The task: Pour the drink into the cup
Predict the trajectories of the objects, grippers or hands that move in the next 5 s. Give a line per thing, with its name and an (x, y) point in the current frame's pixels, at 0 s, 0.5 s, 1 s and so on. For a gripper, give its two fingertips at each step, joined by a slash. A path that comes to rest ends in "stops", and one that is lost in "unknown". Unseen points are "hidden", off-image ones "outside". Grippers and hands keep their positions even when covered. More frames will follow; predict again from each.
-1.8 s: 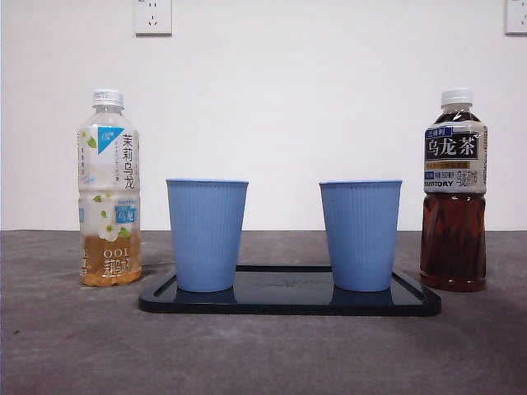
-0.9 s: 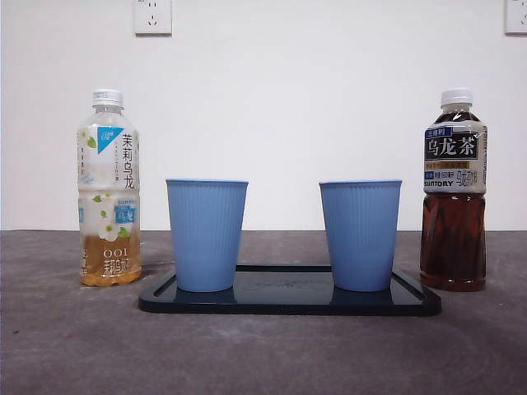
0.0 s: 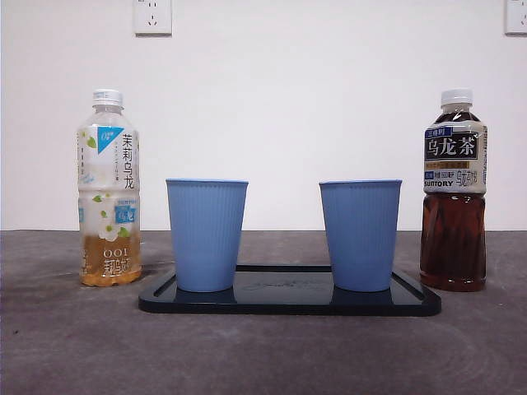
dark oolong tea bottle: (455, 193) (455, 193) (455, 193) (455, 193) (455, 193) (455, 193) (458, 193) (467, 184) (478, 144) (493, 89) (486, 87)
right gripper: outside outside outside outside (439, 181)/(510, 201) (423, 211)/(488, 223) (428, 218)/(483, 228) (439, 209)/(485, 218) (456, 169)/(503, 169) (500, 113)/(523, 90) (522, 110)/(525, 72)

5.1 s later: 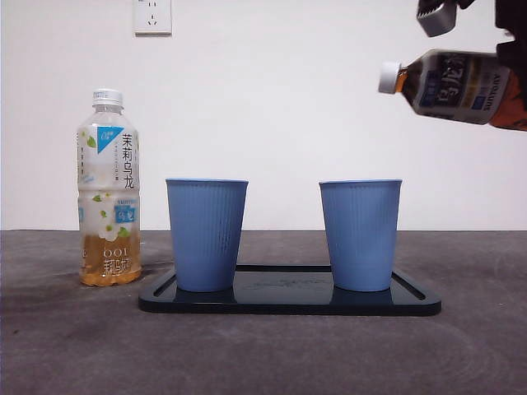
dark oolong tea bottle: (483, 89) (479, 111) (472, 115) (469, 96) (476, 67) (486, 86) (468, 174) (460, 192) stops
right gripper: (525, 112)/(525, 72) (525, 123)/(524, 84) (520, 125)/(518, 87) (499, 113)/(517, 81) (485, 86)/(521, 67) (468, 114)/(516, 114) (448, 201)/(494, 205) (436, 218)/(483, 222) (433, 227)/(494, 229) (454, 233)/(523, 239) (471, 119)/(525, 133)

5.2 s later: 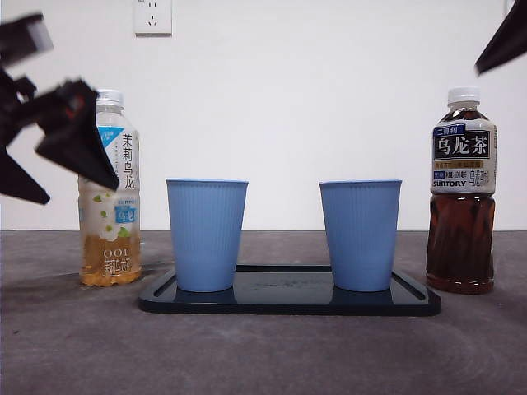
white-labelled jasmine tea bottle: (110, 191) (110, 191) (109, 191) (102, 187) (73, 132) (56, 93) (59, 91) (66, 95) (86, 123) (94, 133) (95, 135)
left gripper: (118, 187)/(48, 201) (140, 214)/(74, 221) (140, 226)/(87, 230) (123, 227)/(78, 228) (71, 174)/(34, 155) (29, 131)/(6, 96) (23, 123)/(7, 84) (26, 122)/(14, 82) (43, 146)/(35, 107) (51, 155)/(44, 115) (51, 157)/(44, 117)

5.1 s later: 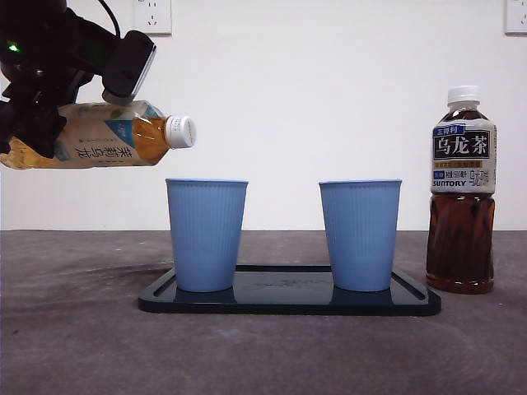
white-labelled jasmine tea bottle: (95, 136) (96, 133) (98, 92) (97, 50) (95, 95) (95, 152) (102, 188) stops
left gripper: (51, 157)/(44, 118) (54, 157)/(45, 118) (79, 129)/(51, 99) (111, 97)/(68, 91) (118, 139)/(73, 142) (119, 194)/(75, 199) (124, 228)/(79, 231) (129, 225)/(78, 228) (124, 193)/(53, 201) (66, 126)/(16, 139) (2, 72)/(0, 86)

